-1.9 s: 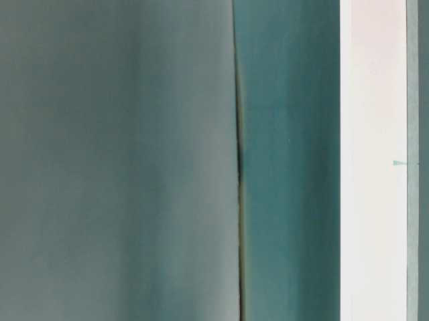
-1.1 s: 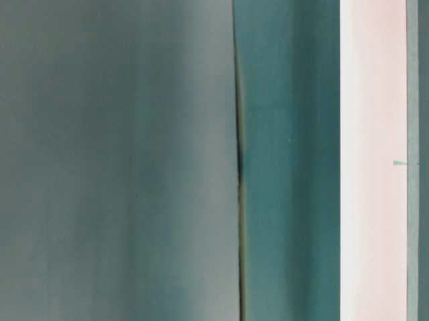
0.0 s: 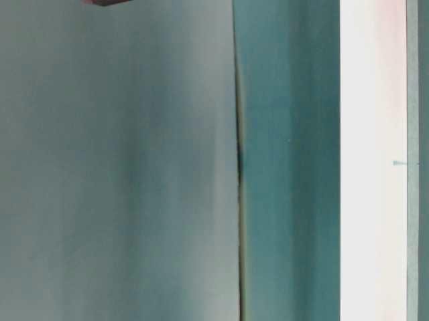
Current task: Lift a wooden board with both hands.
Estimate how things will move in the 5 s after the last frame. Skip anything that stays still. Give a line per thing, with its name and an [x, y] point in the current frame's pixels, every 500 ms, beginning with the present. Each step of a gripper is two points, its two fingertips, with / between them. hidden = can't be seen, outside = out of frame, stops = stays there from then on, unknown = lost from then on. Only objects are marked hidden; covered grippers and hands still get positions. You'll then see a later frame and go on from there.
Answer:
white wooden board: [373, 162] [373, 162] [373, 162] [373, 162] [373, 162] [373, 162] [362, 160] [315, 159] [239, 162] [186, 156] [112, 156]

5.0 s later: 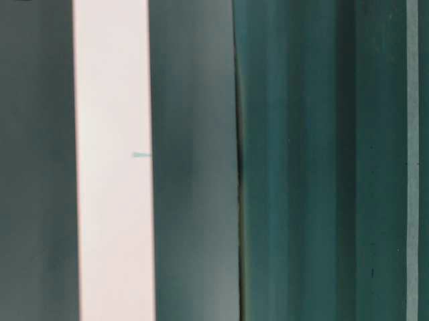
white wooden board: [114, 156] [23, 148] hidden hidden hidden hidden hidden hidden [131, 161] [222, 167] [295, 167]
right gripper: outside outside outside outside outside outside outside outside outside [247, 0]/[245, 4] [312, 0]/[306, 5]

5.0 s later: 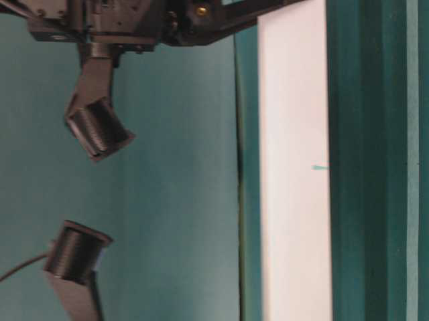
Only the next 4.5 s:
white wooden board: [294, 167] [337, 165] [348, 165] [359, 164] [370, 163] stops
right gripper: [311, 0]/[306, 5] [358, 0]/[350, 5] [371, 0]/[362, 5] [383, 0]/[374, 5] [396, 0]/[385, 5] [400, 0]/[381, 8] [405, 0]/[376, 10] [376, 2]/[347, 15] [248, 9]/[228, 27] [148, 10]/[142, 19]

